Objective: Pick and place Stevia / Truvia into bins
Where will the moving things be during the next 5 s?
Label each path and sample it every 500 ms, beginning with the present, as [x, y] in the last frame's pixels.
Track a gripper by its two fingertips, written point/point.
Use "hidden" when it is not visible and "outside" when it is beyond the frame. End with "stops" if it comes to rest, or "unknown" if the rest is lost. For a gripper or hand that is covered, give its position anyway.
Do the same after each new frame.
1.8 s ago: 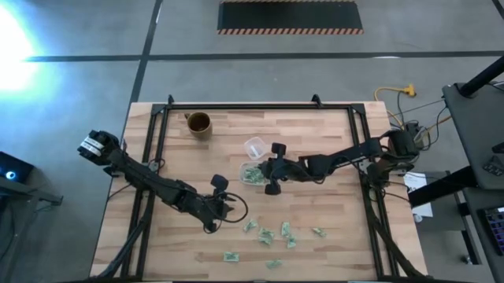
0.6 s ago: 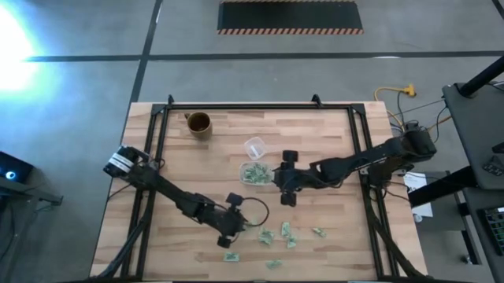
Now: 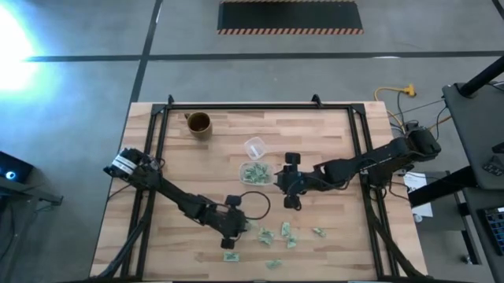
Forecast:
green sweetener packet: [250, 226] [249, 229] [249, 230] [254, 226] [255, 227] [251, 229] [249, 223] [247, 218] [250, 200] [253, 183] [255, 169]
robot's left gripper: [248, 223]/[247, 230] [248, 232]/[246, 239] [250, 225]/[247, 237] [253, 223]/[250, 235] [254, 224]/[252, 233] [253, 225]/[252, 230] [250, 221]/[249, 222] [247, 213]/[247, 213] [247, 172]/[247, 172] [250, 167]/[250, 168] [250, 164]/[252, 172]

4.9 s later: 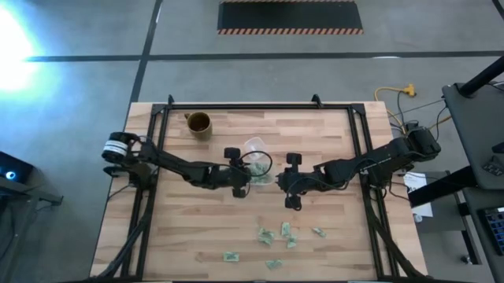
green sweetener packet: [319, 232] hidden hidden [319, 232] [319, 232] [319, 231] [315, 225] [301, 208] [283, 190] [265, 171] [261, 169]
robot's left gripper: [250, 163]/[251, 171] [245, 175]/[246, 184] [243, 178]/[244, 187] [243, 178]/[244, 188] [243, 180]/[243, 189] [243, 180]/[243, 189] [243, 180]/[243, 189] [242, 180]/[243, 189] [241, 180]/[242, 189] [235, 179]/[235, 188] [233, 184]/[232, 193]
robot's right gripper: [277, 181]/[277, 177] [295, 202]/[295, 199] [314, 229]/[314, 225] [315, 232]/[316, 228] [315, 233]/[316, 226] [318, 232]/[320, 225] [316, 225]/[316, 224] [302, 203]/[302, 203] [289, 170]/[289, 170] [268, 166]/[268, 166] [266, 169]/[266, 168]

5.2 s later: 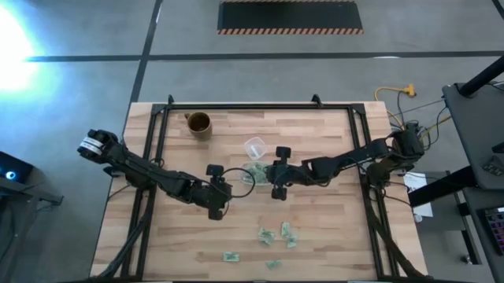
robot's left gripper: [232, 187]/[232, 196] [230, 211]/[230, 220] [231, 243]/[228, 254] [235, 257]/[233, 267] [233, 254]/[232, 264] [234, 254]/[232, 262] [233, 257]/[233, 257] [234, 213]/[234, 214] [240, 181]/[239, 181] [249, 176]/[249, 177] [254, 168]/[254, 168]
robot's right gripper: [265, 171]/[266, 168] [266, 173]/[266, 166] [267, 171]/[267, 165] [269, 171]/[269, 165] [269, 171]/[269, 165] [270, 171]/[270, 166] [270, 171]/[270, 166] [272, 174]/[272, 169] [276, 184]/[277, 180] [277, 188]/[278, 185] [278, 188]/[278, 185]

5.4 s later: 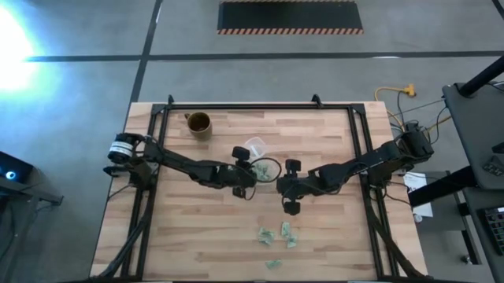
green sweetener packet: [291, 241] [291, 241] [291, 241] [291, 241] [291, 242] [291, 242] [291, 241] [293, 236] [282, 208] [267, 182] [257, 172]
robot's left gripper: [254, 166]/[253, 170] [238, 168]/[238, 174] [226, 191]/[225, 198] stops
robot's right gripper: [278, 188]/[278, 185] [279, 190]/[279, 187] [290, 221]/[289, 216] [296, 248]/[294, 244] [293, 244]/[291, 237] [292, 247]/[290, 237] [291, 243]/[290, 239] [294, 238]/[294, 237] [286, 202]/[286, 201] [273, 173]/[273, 173] [262, 168]/[262, 168]

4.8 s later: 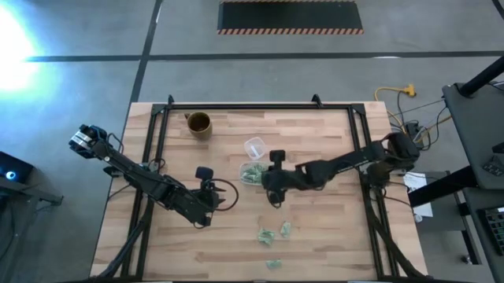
robot's left gripper: [225, 191]/[225, 198] [225, 191]/[225, 198] [225, 191]/[225, 198] [227, 192]/[227, 199] [236, 200]/[235, 207] [251, 221]/[249, 228] [259, 226]/[256, 233] [263, 227]/[261, 234] [265, 224]/[263, 231] [264, 223]/[262, 229] [262, 226]/[262, 226]
robot's right gripper: [263, 174]/[263, 173] [264, 168]/[264, 167] [263, 170]/[263, 170] [265, 174]/[265, 166] [282, 181]/[282, 174] [291, 196]/[291, 190] stops

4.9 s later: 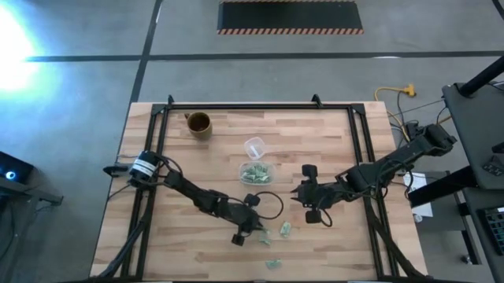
green sweetener packet: [264, 232] [265, 231] [261, 210] [262, 182] [261, 172] stops
robot's left gripper: [263, 226]/[262, 227] [263, 225]/[263, 225] [259, 206]/[259, 206] [259, 179]/[259, 179] [254, 169]/[254, 169] [253, 166]/[254, 171] [243, 176]/[244, 184] [234, 192]/[233, 201] stops
robot's right gripper: [292, 197]/[291, 193] [292, 197]/[291, 193] [292, 197]/[292, 193] [292, 197]/[292, 193] [292, 197]/[292, 193] [292, 197]/[292, 193] [292, 217]/[290, 214] [297, 226]/[296, 223] [290, 235]/[288, 232] [288, 240]/[283, 231] [286, 237]/[281, 227]

